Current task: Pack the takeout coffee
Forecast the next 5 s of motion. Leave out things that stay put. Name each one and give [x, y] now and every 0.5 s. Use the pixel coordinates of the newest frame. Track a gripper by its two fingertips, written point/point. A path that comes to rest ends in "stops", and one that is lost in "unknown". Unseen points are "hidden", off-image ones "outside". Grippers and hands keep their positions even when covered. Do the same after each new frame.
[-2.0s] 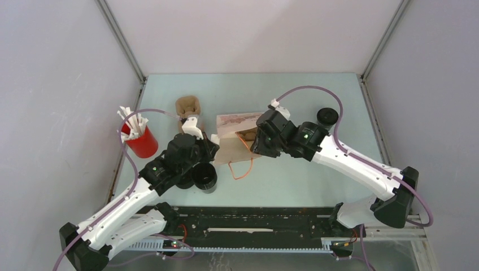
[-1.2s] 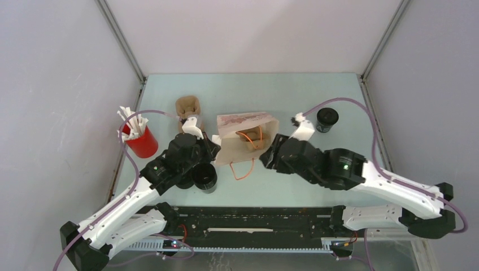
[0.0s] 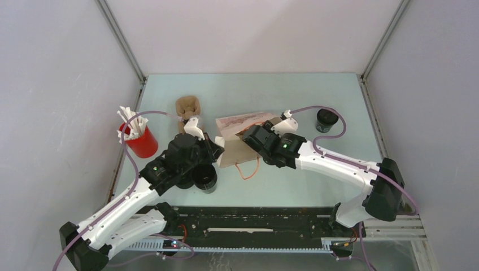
paper bag with orange handles: [247, 139] [248, 139] [247, 139] [243, 136] [238, 135] [238, 134] [238, 134] [238, 134] [238, 134] [239, 136] [239, 129]
brown pulp cup carrier: hidden hidden [245, 137] [241, 135] [239, 134] [239, 134] [239, 134] [239, 134] hidden hidden [240, 127]
robot's right gripper: [254, 136]/[262, 143] [257, 137]/[258, 138] [251, 140]/[251, 140] [244, 134]/[244, 134] [243, 132]/[244, 132] [243, 134]/[245, 133] [242, 131]/[257, 126] [246, 138]/[258, 134] [248, 131]/[253, 129] [240, 138]/[255, 128] [255, 147]/[276, 136]

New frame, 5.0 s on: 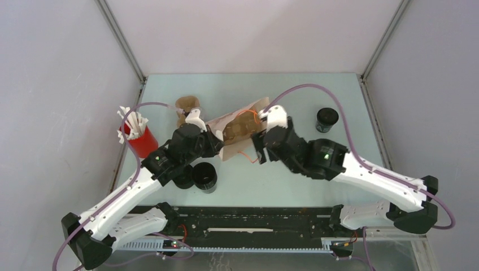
paper bag with orange handles: [239, 128] [237, 128] [239, 125] [248, 130] [250, 128] [250, 142] [254, 143] [256, 143] [255, 140] [258, 138] [250, 132]
brown pulp cup carrier: [240, 127] [240, 127] [238, 131] [250, 139] [254, 136] [254, 147] [256, 148] [257, 149] [254, 146] hidden [251, 140]
robot's left gripper: [223, 143]/[223, 143] [222, 144]/[222, 144] [216, 134]/[216, 134] [218, 119]/[218, 119] [223, 121]/[225, 120] [223, 128]/[223, 128] [205, 129]/[219, 123] [214, 135]/[226, 132] [224, 122]/[224, 122] [222, 129]/[222, 129] [217, 120]/[217, 120]
robot's right gripper: [259, 145]/[279, 136] [269, 123]/[287, 120] [264, 112]/[264, 112] [285, 124]/[285, 124] [280, 122]/[280, 122] [279, 128]/[279, 128] [282, 132]/[282, 132] [280, 131]/[280, 131] [280, 130]/[280, 130] [281, 129]/[281, 129] [281, 123]/[281, 123]

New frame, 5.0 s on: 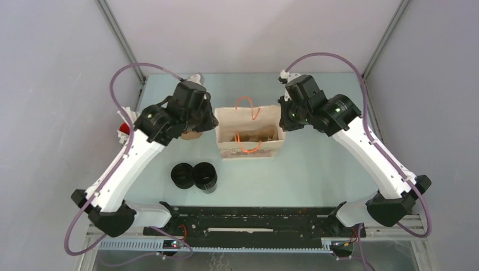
robot's right gripper: [282, 124]/[282, 124] [277, 127]/[277, 127] [277, 127]/[277, 127] [312, 96]/[337, 97] [318, 112]/[338, 117] [319, 108]/[340, 112] [322, 111]/[341, 115] [321, 111]/[341, 115] [321, 111]/[340, 115] [320, 113]/[338, 116] [322, 113]/[336, 115]

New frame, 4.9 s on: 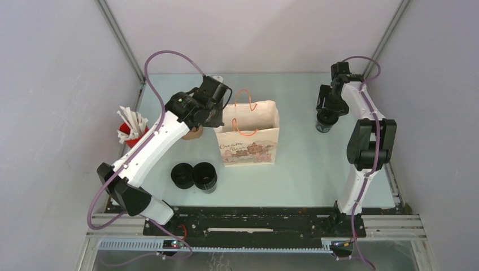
paper bag with orange handles: [247, 133] [246, 132] [245, 122] [251, 136] [253, 135] [253, 133] [254, 134] [256, 134] [257, 135] [248, 132] [248, 134]
brown pulp cup carrier: hidden hidden [243, 128] hidden [251, 133] [252, 133] [253, 135] [254, 134] [255, 134] [246, 133] [248, 135]
black lidded coffee cup: [326, 120] [320, 115] [294, 107] [272, 141] [265, 158] [262, 162] [265, 163] [261, 144] [260, 146] hidden [257, 145]
robot's left gripper: [216, 122]/[216, 122] [216, 112]/[216, 112] [216, 105]/[216, 105] [221, 128]/[221, 128] [223, 126]/[223, 126] [225, 127]/[225, 127] [224, 129]/[224, 129] [224, 129]/[224, 129] [224, 129]/[224, 129] [225, 127]/[225, 127] [222, 135]/[222, 135]
robot's right gripper: [320, 113]/[337, 116] [315, 109]/[330, 111] [292, 110]/[309, 105] [271, 153]/[283, 136] [267, 169]/[278, 150] [261, 165]/[272, 146] [259, 178]/[266, 158] [245, 152]/[256, 133] [258, 157]/[264, 139] [259, 160]/[264, 142] [253, 155]/[259, 139]

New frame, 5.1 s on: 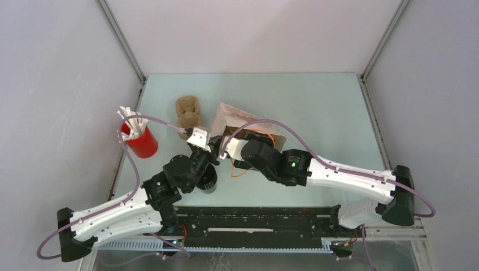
robot's left gripper: [221, 136]/[221, 136] [225, 142]/[225, 142] [226, 142]/[226, 142] [224, 145]/[224, 145] [224, 150]/[224, 150] [222, 151]/[222, 151] [221, 150]/[221, 150] [221, 150]/[221, 150] [220, 150]/[220, 150] [222, 152]/[222, 152] [233, 149]/[233, 149]
robot's right gripper: [252, 154]/[258, 137] [250, 160]/[255, 143] [260, 157]/[262, 141] [257, 144]/[258, 128] [259, 149]/[256, 134] [262, 154]/[258, 138] [260, 146]/[257, 130] [262, 143]/[258, 127] [258, 139]/[255, 124] [251, 134]/[248, 120] [256, 134]/[255, 119]

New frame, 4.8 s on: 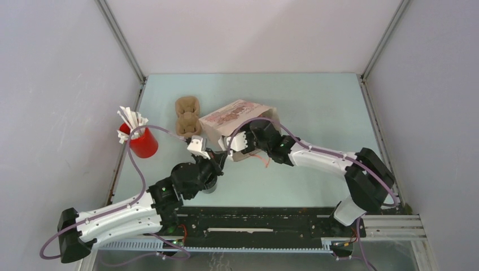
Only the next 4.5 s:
paper bag with orange handles: [239, 130] [246, 138] [252, 146] [255, 149] [252, 144] [253, 144] [254, 146] [256, 148] [254, 148] [251, 145]
robot's left gripper: [227, 151]/[227, 151] [244, 155]/[244, 155] [242, 161]/[242, 161] [232, 165]/[232, 165] [230, 167]/[230, 167] [228, 152]/[228, 152] [230, 153]/[230, 153] [235, 158]/[235, 158] [237, 163]/[237, 163] [234, 162]/[235, 161]
robot's right gripper: [252, 133]/[250, 119] [269, 147]/[267, 131] [274, 159]/[272, 142] [267, 158]/[264, 142] [266, 153]/[262, 139] stops

